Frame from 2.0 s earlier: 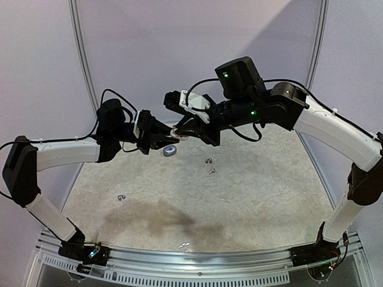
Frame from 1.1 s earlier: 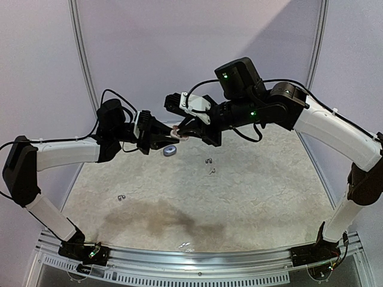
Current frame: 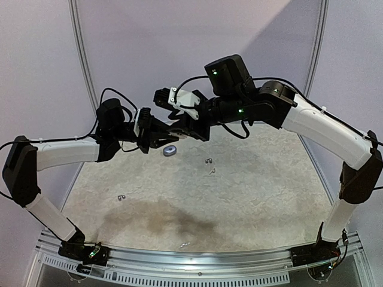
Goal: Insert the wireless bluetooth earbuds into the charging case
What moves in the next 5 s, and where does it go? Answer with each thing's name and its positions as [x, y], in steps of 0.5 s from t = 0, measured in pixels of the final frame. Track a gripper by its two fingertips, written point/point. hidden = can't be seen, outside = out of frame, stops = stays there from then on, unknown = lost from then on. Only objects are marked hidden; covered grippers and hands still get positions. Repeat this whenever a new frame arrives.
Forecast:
pink charging case: [178, 131] [177, 114] [171, 109] [171, 109] [171, 110] [170, 110] [168, 109] [164, 107] stops
white earbud: hidden [173, 115] [168, 109] [168, 109] [168, 110] [167, 110] [165, 109] [161, 107] stops
robot's left gripper: [179, 132]/[178, 138] [173, 117]/[174, 121] [168, 113]/[170, 117] [168, 113]/[170, 117] [168, 115]/[170, 118] [167, 114]/[169, 118] [165, 114]/[166, 117] [160, 111]/[162, 114] stops
robot's right gripper: [168, 130]/[169, 118] [210, 57]/[222, 55] [202, 150]/[216, 147] [214, 161]/[225, 163] [212, 161]/[221, 162] [209, 167]/[216, 169] [207, 160]/[213, 164] [209, 161]/[216, 164] [203, 167]/[224, 172] [193, 164]/[213, 170] [187, 162]/[206, 168]

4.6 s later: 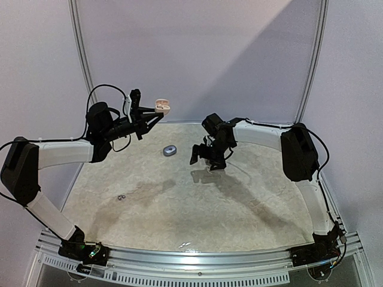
robot's right gripper: [191, 163]/[211, 169] [185, 162]/[205, 167] [173, 160]/[192, 163] [194, 146]/[216, 142] [201, 165]/[214, 162] [203, 167]/[213, 165] [200, 169]/[209, 166] [200, 169]/[207, 165] [201, 175]/[206, 164] [204, 175]/[205, 166] [205, 173]/[206, 169]

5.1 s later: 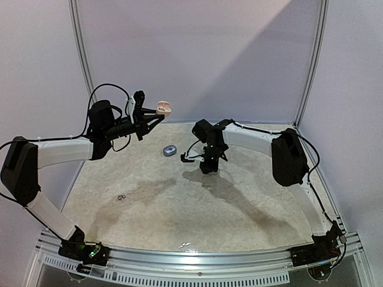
pink charging case: [164, 109] [164, 109] [162, 103] [159, 90] [157, 80] stops
white earbud: hidden hidden [202, 145] [185, 73] [164, 65] [161, 72] [161, 78] stops
white earbud: [161, 109] [161, 109] [159, 105] [155, 93] [153, 83] stops
robot's left gripper: [161, 113]/[163, 116] [161, 113]/[163, 116] [160, 107]/[162, 111] [159, 93]/[160, 98] [158, 82]/[159, 88] stops
robot's right gripper: [205, 173]/[206, 170] [207, 175]/[208, 172] [202, 143]/[204, 141] [183, 58]/[184, 57] [162, 65]/[162, 65] [161, 67]/[162, 67] [161, 74]/[162, 74] [158, 77]/[159, 77] [159, 77]/[160, 77] [159, 76]/[161, 76] [159, 74]/[162, 74]

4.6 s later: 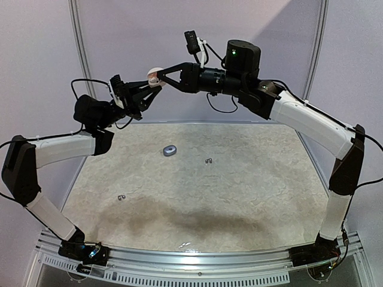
pink charging case: [157, 77] [158, 77] [158, 77] [159, 78] [164, 90] [172, 110] [172, 107] [167, 99] stops
white earbud: [159, 80] [160, 80] [161, 79] [163, 81] [168, 91] [175, 111] hidden hidden hidden hidden hidden
white earbud: [153, 80] [154, 80] [154, 80] [156, 81] [161, 93] [169, 113] hidden hidden hidden hidden hidden
robot's left gripper: [158, 81]/[160, 87] [158, 82]/[160, 87] [159, 82]/[161, 87] [159, 82]/[161, 86] [164, 94]/[166, 100] [170, 107]/[171, 113] [169, 104]/[170, 109] [167, 102]/[167, 106] stops
robot's right gripper: [159, 75]/[161, 75] [160, 73]/[162, 74] [162, 72]/[165, 73] [167, 72]/[172, 73] [182, 70]/[188, 70] [161, 97]/[164, 97] [169, 119]/[174, 117] [177, 99]/[184, 89] [170, 98]/[173, 94] [168, 97]/[171, 93] [168, 101]/[170, 97]

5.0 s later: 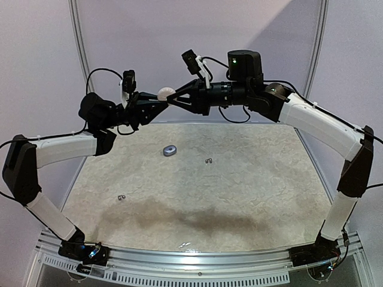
pink charging case: [167, 96] [210, 115] [237, 143] [239, 171] [239, 175] stops
blue-gray charging case: [170, 151] [170, 151] [170, 151] [170, 151] [170, 151] [170, 151] [170, 151] [170, 151] [170, 151] [171, 151] [172, 142]
robot's left gripper: [168, 100]/[167, 104] [167, 90]/[171, 106] [159, 104]/[174, 116] [158, 107]/[173, 119] [158, 107]/[173, 119] [158, 110]/[173, 123] [167, 135]/[171, 154] [169, 135]/[176, 149] [168, 143]/[175, 154] [169, 149]/[174, 156] [170, 149]/[174, 155]
robot's right gripper: [168, 101]/[170, 98] [183, 101]/[185, 100] [242, 154]/[245, 157] [239, 171]/[242, 174] [236, 168]/[245, 177] [248, 150]/[268, 156] [257, 123]/[279, 115] [248, 117]/[270, 111] [248, 121]/[270, 116] stops

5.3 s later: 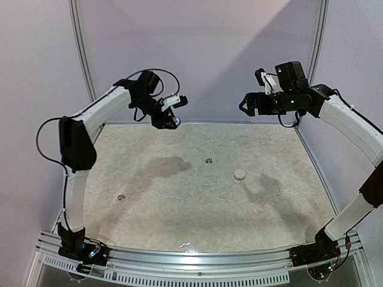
blue-gray charging case: [174, 122] [176, 102] [171, 112] [167, 115] [166, 118] [165, 99] [159, 91] [149, 99] [147, 104] [146, 109] [146, 108]
robot's left gripper: [174, 120]/[176, 129] [182, 97]/[182, 113] [171, 102]/[173, 119] [169, 110]/[170, 128] [167, 106]/[169, 136] [146, 110]/[150, 140] [146, 105]/[144, 124] [148, 106]/[146, 119] [147, 109]/[146, 115] [148, 108]/[146, 117] [148, 107]/[146, 118]
robot's right gripper: [239, 107]/[259, 106] [213, 76]/[224, 78] [180, 110]/[191, 111] [165, 121]/[174, 120] [164, 122]/[169, 121] [171, 102]/[174, 100] [162, 95]/[164, 91] [151, 104]/[152, 99] [149, 108]/[151, 103] [148, 114]/[150, 109] [148, 111]/[149, 105]

